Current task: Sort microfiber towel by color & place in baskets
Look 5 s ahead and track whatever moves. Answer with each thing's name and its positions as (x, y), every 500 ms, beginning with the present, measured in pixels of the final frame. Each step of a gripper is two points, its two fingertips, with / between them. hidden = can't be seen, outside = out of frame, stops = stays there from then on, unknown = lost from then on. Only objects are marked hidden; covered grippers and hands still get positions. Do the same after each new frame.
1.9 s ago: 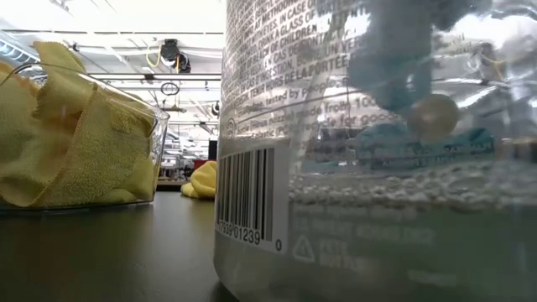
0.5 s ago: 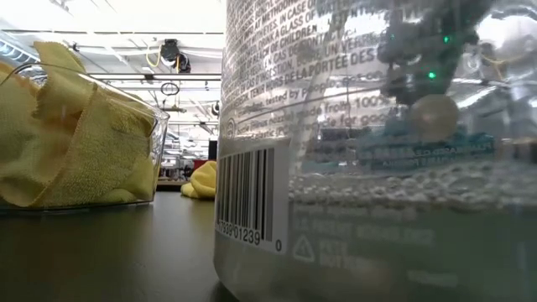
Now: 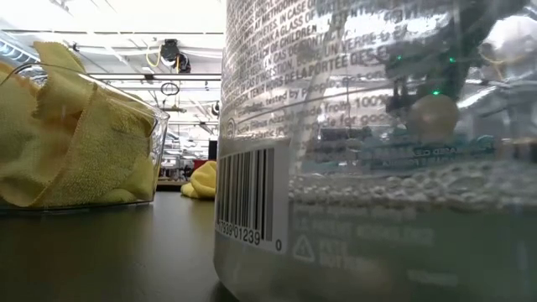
yellow microfiber towel: (210, 181) (210, 181) (210, 181) (210, 181) (210, 181) (210, 184) (207, 185) (204, 157) (187, 81) (112, 28) (39, 31)
robot's left gripper: outside outside outside (257, 42)/(258, 34) (226, 120)/(230, 116) (221, 186)/(226, 186) (215, 193)/(215, 193) (216, 132)/(216, 131) (193, 23)/(193, 23) outside outside
robot's right gripper: (408, 166)/(408, 166) (395, 152)/(399, 154) (380, 98)/(387, 105) (383, 78)/(389, 86) (381, 72)/(387, 82) (376, 62)/(382, 75) (378, 56)/(383, 70) (376, 53)/(381, 67) (376, 54)/(380, 68) stops

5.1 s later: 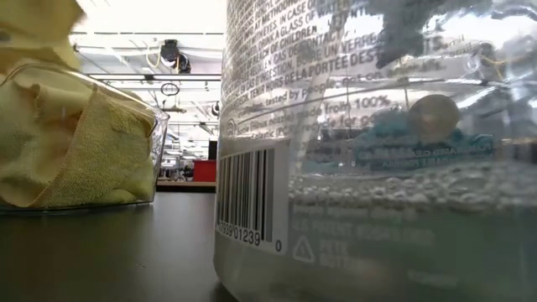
yellow microfiber towel: (29, 38) (33, 60) (44, 75) (39, 102) (42, 130) (41, 127) (40, 109) (38, 92) (38, 86) stops
blue microfiber towel: (323, 167) (323, 167) (323, 167) (323, 167) (323, 167) (323, 167) (323, 167) (323, 167) (323, 167) (321, 165) (309, 140)
robot's left gripper: outside (43, 42)/(42, 42) (76, 68)/(76, 67) (37, 102)/(34, 100) (49, 150)/(33, 140) (50, 133)/(15, 102) (56, 69)/(23, 20) (42, 40)/outside (36, 21)/outside (9, 2)/outside outside
robot's right gripper: (373, 55)/(377, 67) (372, 56)/(376, 67) (373, 56)/(376, 67) (372, 56)/(375, 67) (351, 37)/(353, 50) (320, 65)/(322, 76) (295, 122)/(304, 127) (281, 156)/(292, 156) (286, 182)/(298, 182) (293, 186)/(294, 186) (291, 133)/(291, 133)

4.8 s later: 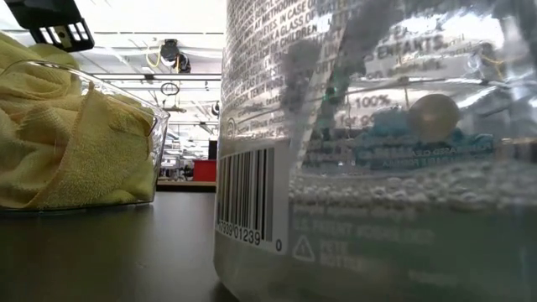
blue microfiber towel: (319, 163) (295, 105) (374, 89) (427, 97) (424, 111) (421, 124) (421, 133) (424, 136) (424, 136) (424, 138) (426, 142)
robot's right gripper: (293, 163)/(293, 164) (299, 78)/(299, 78) (374, 53)/(374, 53) (441, 66)/(441, 66) (437, 137)/(437, 137) (443, 179)/(443, 179) (444, 166)/(446, 167) (412, 116)/(418, 121) (398, 80)/(404, 87) (405, 104)/(408, 108) (396, 157)/(399, 159)

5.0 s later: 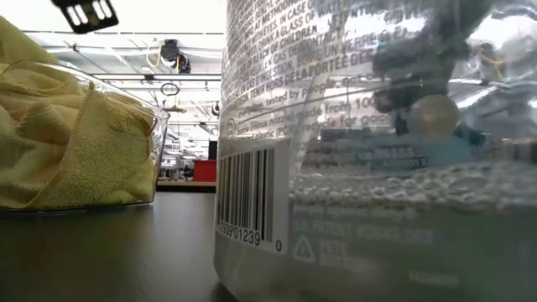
yellow microfiber towel: (35, 84) (34, 84) (36, 102) (39, 111) (42, 116) (43, 106) (40, 82) stops
robot's left gripper: outside (55, 65)/(23, 28) (41, 119)/(7, 92) (32, 148)/outside (46, 153)/(15, 135) (49, 131)/(15, 105) (72, 61)/(36, 20) (62, 36)/outside outside outside outside
robot's right gripper: (396, 157)/(399, 159) (397, 159)/(400, 161) (383, 87)/(385, 90) outside/(382, 25) outside outside/(516, 2) outside outside outside outside outside

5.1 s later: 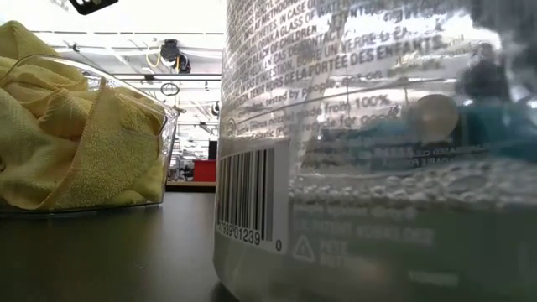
blue microfiber towel: (503, 130) (424, 77) (408, 67) (422, 97) (424, 124) (424, 137) (424, 141) (421, 138) (418, 134) stops
robot's left gripper: outside outside outside outside outside outside outside outside outside outside (207, 36)/(199, 18)
robot's right gripper: outside (421, 74)/(421, 74) (404, 59)/(404, 59) (426, 88)/(426, 88) (426, 124)/(426, 124) (430, 159)/(430, 159) (441, 182)/(440, 182) (432, 169)/(428, 168) (420, 117)/(415, 119) (404, 70)/(402, 76) outside/(369, 20)

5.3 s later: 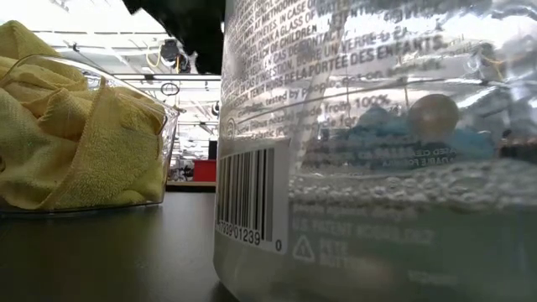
robot's left gripper: (239, 74)/(238, 60) (270, 120)/(274, 111) (294, 150)/(303, 147) (293, 172)/(313, 171) (288, 176)/(305, 176) (300, 177)/(300, 177) (303, 156)/(303, 156) (303, 170)/(318, 168) (306, 173)/(306, 172) (304, 140)/(305, 140) (288, 101)/(288, 100)

